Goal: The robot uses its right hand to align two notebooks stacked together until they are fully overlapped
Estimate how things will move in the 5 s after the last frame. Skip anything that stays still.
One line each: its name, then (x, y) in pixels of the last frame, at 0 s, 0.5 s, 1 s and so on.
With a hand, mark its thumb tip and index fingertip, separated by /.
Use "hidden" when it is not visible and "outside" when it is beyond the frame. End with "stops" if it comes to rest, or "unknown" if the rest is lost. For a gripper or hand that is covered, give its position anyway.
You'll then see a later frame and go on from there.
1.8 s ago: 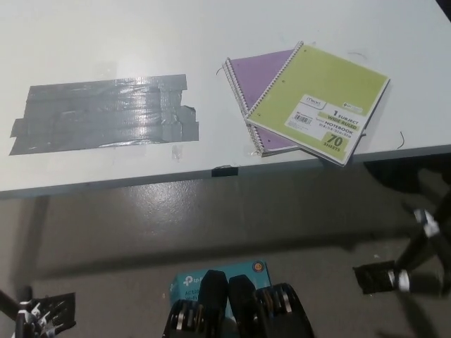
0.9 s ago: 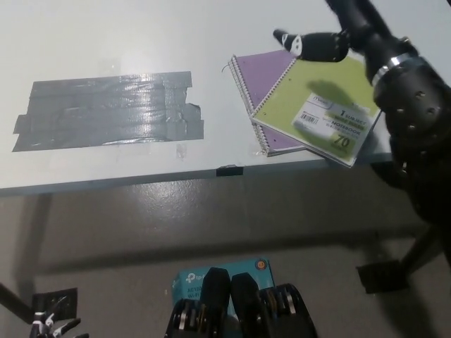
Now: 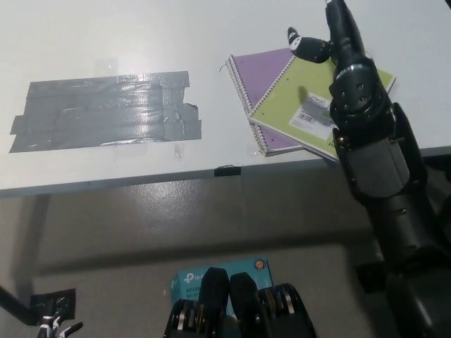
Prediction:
green spiral notebook: (321, 100) (321, 100) (321, 100) (321, 100) (319, 96) (323, 99) (316, 100) (320, 102) (316, 103) (292, 100) (301, 100)
left robot hand: (82, 325)/(92, 337) (94, 325)/(94, 337) (85, 310)/(101, 325) (92, 305)/(107, 320) (92, 301)/(103, 314) (93, 299)/(108, 313) (92, 298)/(113, 316) (93, 299)/(116, 320) stops
right robot hand: (290, 28)/(321, 0) (310, 49)/(337, 3) (296, 121)/(321, 54) (315, 126)/(343, 77) (307, 123)/(315, 92) (316, 132)/(316, 104) (313, 135)/(306, 110) (328, 140)/(314, 115) (330, 143)/(312, 117) (304, 141)/(284, 116) (314, 141)/(292, 117)

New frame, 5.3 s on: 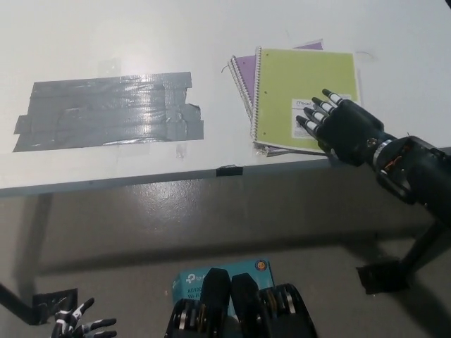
green spiral notebook: (307, 100) (315, 101) (316, 101) (316, 101) (316, 101) (316, 101) (316, 101) (317, 100) (321, 99) (325, 100) (324, 106)
left robot hand: (93, 299)/(116, 321) (94, 300)/(117, 322) (93, 302)/(116, 324) (90, 308)/(113, 332) (90, 313)/(114, 336) stops
right robot hand: (321, 142)/(297, 117) (329, 143)/(306, 118) (328, 141)/(301, 116) (352, 95)/(305, 45) (292, 98)/(277, 21) (300, 112)/(321, 42) (301, 120)/(332, 53) (292, 130)/(319, 73) (302, 129)/(317, 97) (313, 132)/(315, 107) (315, 144)/(314, 117)

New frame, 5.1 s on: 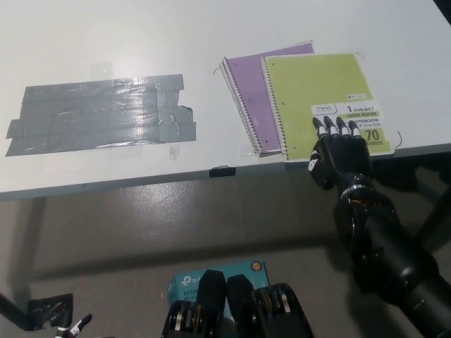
green spiral notebook: (323, 106) (321, 105) (311, 100) (300, 99) stops
left robot hand: (91, 315)/(113, 337) (91, 317)/(113, 337) (92, 318)/(113, 337) (93, 315)/(114, 337) (95, 315)/(115, 337) (99, 314)/(117, 337) (102, 313)/(118, 337) (105, 314)/(120, 337) (108, 315)/(122, 337) (106, 320)/(121, 337) (105, 328)/(119, 337)
right robot hand: (316, 145)/(314, 118) (319, 144)/(314, 118) (310, 139)/(303, 113) (295, 137)/(286, 113) (295, 137)/(286, 113) (295, 136)/(283, 112) (294, 136)/(282, 112) (294, 136)/(282, 112) (294, 135)/(282, 111) (295, 121)/(285, 71) (307, 62)/(318, 18)

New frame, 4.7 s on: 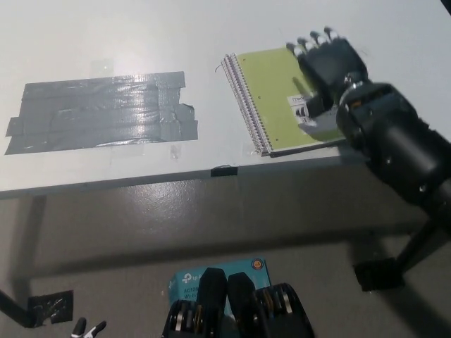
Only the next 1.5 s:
right robot hand: (296, 113)/(288, 44) (314, 27)/(338, 0) (400, 176)/(430, 76) (428, 325)/(450, 310)

